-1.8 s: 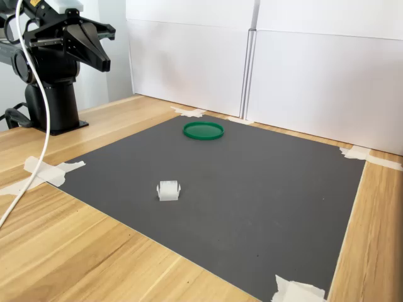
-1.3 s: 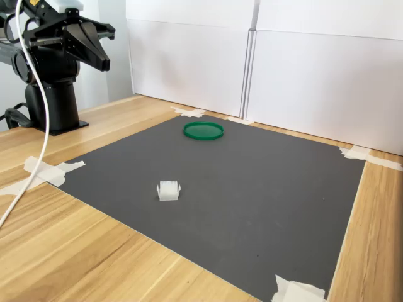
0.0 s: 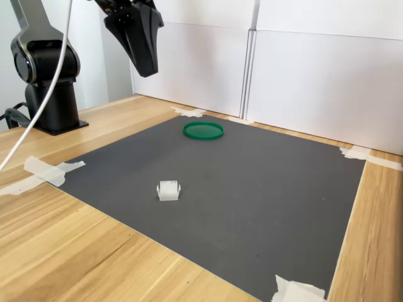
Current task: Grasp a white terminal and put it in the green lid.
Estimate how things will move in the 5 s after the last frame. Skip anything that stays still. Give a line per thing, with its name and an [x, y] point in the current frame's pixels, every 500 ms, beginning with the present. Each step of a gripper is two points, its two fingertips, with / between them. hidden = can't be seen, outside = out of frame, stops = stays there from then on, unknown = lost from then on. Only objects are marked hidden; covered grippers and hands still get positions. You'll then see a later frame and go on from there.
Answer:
gripper: [149, 75]/[149, 75] [126, 100]/[126, 100] [149, 88]/[149, 88] [145, 104]/[142, 110] [141, 109]/[136, 124] [154, 127]/[157, 147] [153, 144]/[160, 166] [162, 154]/[170, 177] [161, 165]/[167, 192] [162, 178]/[169, 208] [164, 187]/[166, 200]

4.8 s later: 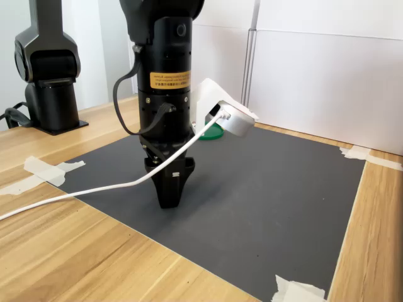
white plastic terminal: hidden [168, 190] [193, 138] [219, 86] [213, 91] [203, 107] [202, 114] [199, 124] stops
gripper: [162, 181]/[168, 205] [163, 189]/[164, 194] [199, 118]/[202, 120] [222, 81]/[225, 82] [211, 94]/[214, 95] [204, 109]/[207, 110] [202, 115]/[206, 116] [189, 116]/[205, 123] [203, 85]/[204, 85] outside outside

